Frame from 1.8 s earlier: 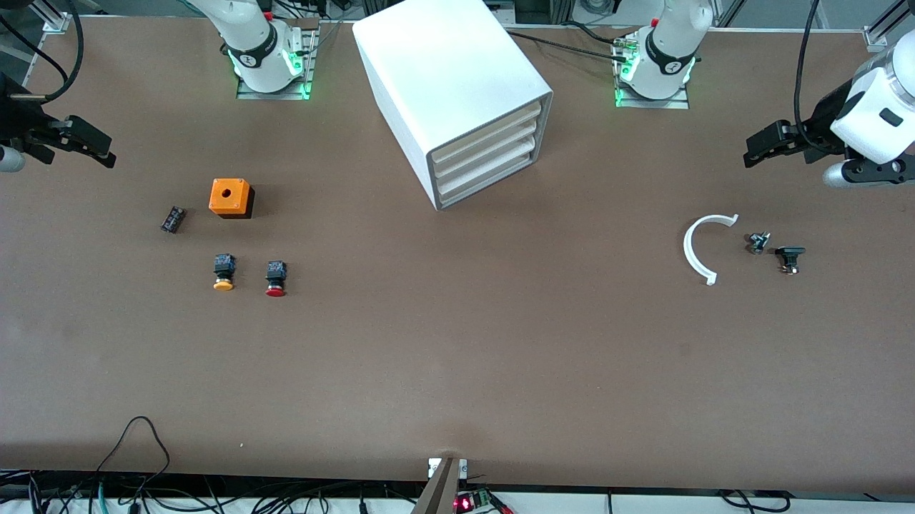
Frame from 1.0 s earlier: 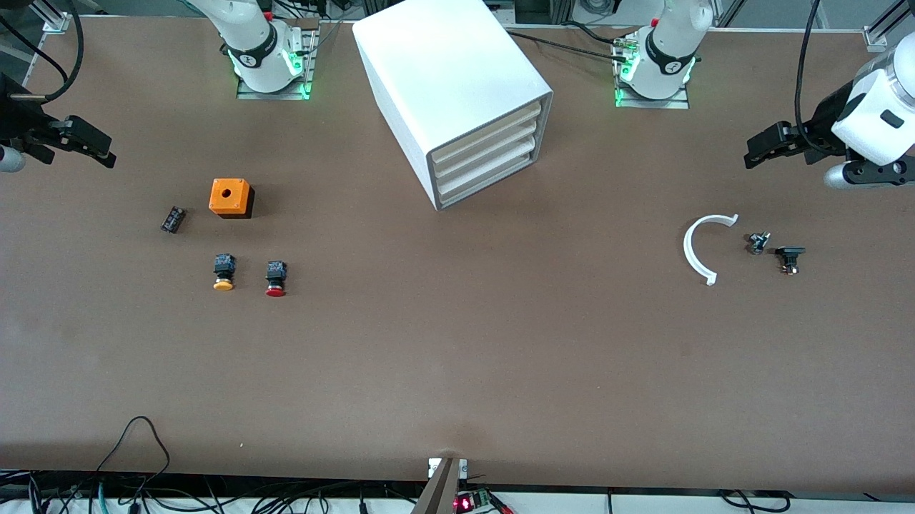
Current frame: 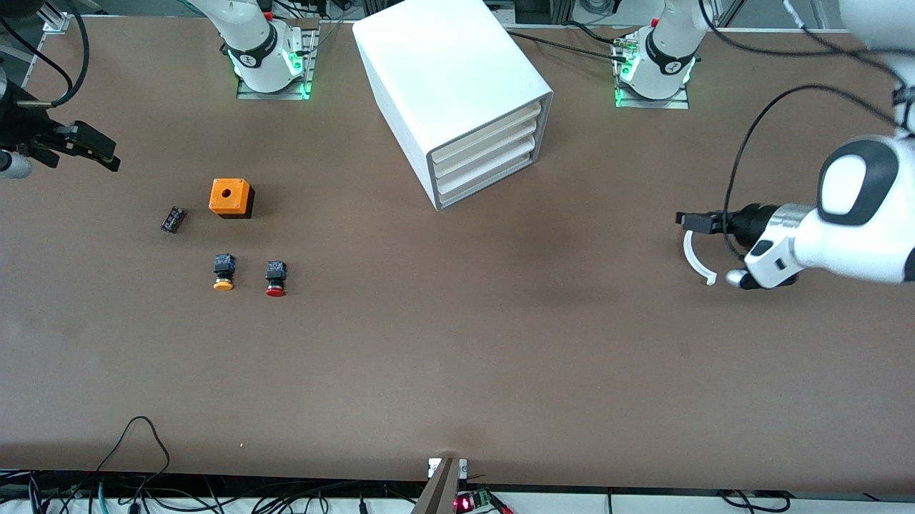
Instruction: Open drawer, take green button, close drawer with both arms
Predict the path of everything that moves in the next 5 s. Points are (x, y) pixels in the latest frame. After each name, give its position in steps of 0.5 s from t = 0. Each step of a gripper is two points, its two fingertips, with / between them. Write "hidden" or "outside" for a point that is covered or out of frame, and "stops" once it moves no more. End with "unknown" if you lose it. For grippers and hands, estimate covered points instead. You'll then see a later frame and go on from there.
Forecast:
white bottom drawer: (462, 140) (462, 140) (462, 140) (466, 143) (471, 147) (486, 165) (513, 200) stops
robot's left gripper: (678, 217)/(714, 215) (600, 208)/(619, 210) (534, 185)/(551, 192) (502, 158)/(518, 165) (501, 154)/(511, 158) (542, 200)/(548, 204) (571, 227)/(582, 233) (680, 255)/(705, 269) (760, 182)/(813, 198) (757, 172)/(815, 172) (758, 176)/(815, 176)
robot's right gripper: (58, 163)/(114, 167) (71, 172)/(125, 175) (76, 173)/(129, 176) (104, 185)/(156, 186) (138, 203)/(190, 199) (175, 214)/(224, 207) (254, 245)/(300, 222) (411, 221)/(438, 180) (480, 224)/(488, 180) (510, 218)/(508, 181) (501, 224)/(497, 189)

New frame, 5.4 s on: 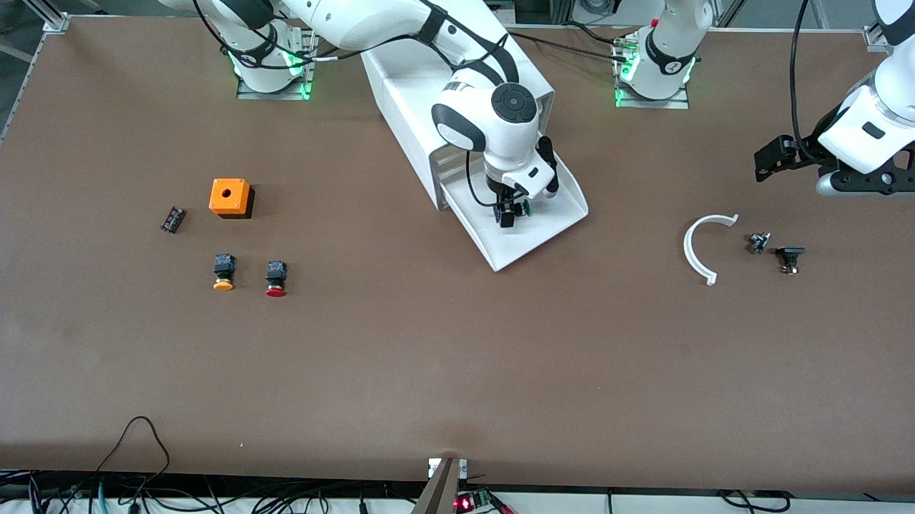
green push button: (513, 208) (513, 208) (516, 209) (523, 209) (493, 204) (391, 225) (263, 222) (176, 203) (102, 187) (110, 183) (114, 180)
robot's left gripper: (759, 177)/(817, 176) (761, 177)/(818, 176) (761, 177)/(818, 176) (761, 177)/(818, 176) (761, 177)/(819, 176) (757, 184)/(813, 184) (735, 197)/(786, 198) (712, 218)/(758, 209) (609, 252)/(642, 235) (565, 239)/(595, 221) (558, 246)/(589, 231)
robot's right gripper: (503, 223)/(499, 189) (503, 229)/(498, 196) (504, 223)/(502, 208) (512, 224)/(511, 209) (492, 211)/(499, 195) (372, 218)/(391, 206) (245, 225)/(269, 223) (139, 183)/(164, 183) (91, 169)/(115, 165) (100, 166)/(124, 161) (106, 160)/(130, 158)

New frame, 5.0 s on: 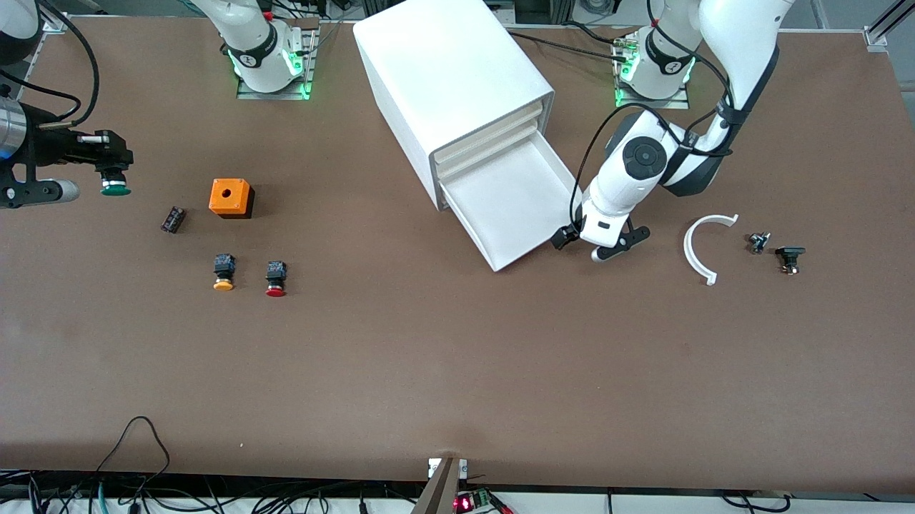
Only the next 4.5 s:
white bottom drawer: (513, 200) (501, 188) (480, 162) (464, 142) stops
green push button: (114, 180) (127, 194) (174, 236) (248, 279) (287, 287) (306, 285) (324, 283) stops
robot's left gripper: (558, 246)/(589, 231) (546, 245)/(575, 227) (511, 209)/(540, 191) (495, 178)/(526, 161) (512, 194)/(542, 175) (610, 244)/(643, 224) (715, 199)/(767, 190) (787, 157)/(850, 156) (780, 166)/(840, 167) (777, 163)/(837, 163)
robot's right gripper: (106, 160)/(130, 158) (113, 165)/(136, 163) (174, 222)/(195, 218) (236, 272)/(255, 268) (289, 284)/(307, 282) (314, 278)/(330, 278) (310, 276)/(337, 278) (272, 277)/(312, 282) (161, 257)/(207, 269) (68, 209)/(125, 214)

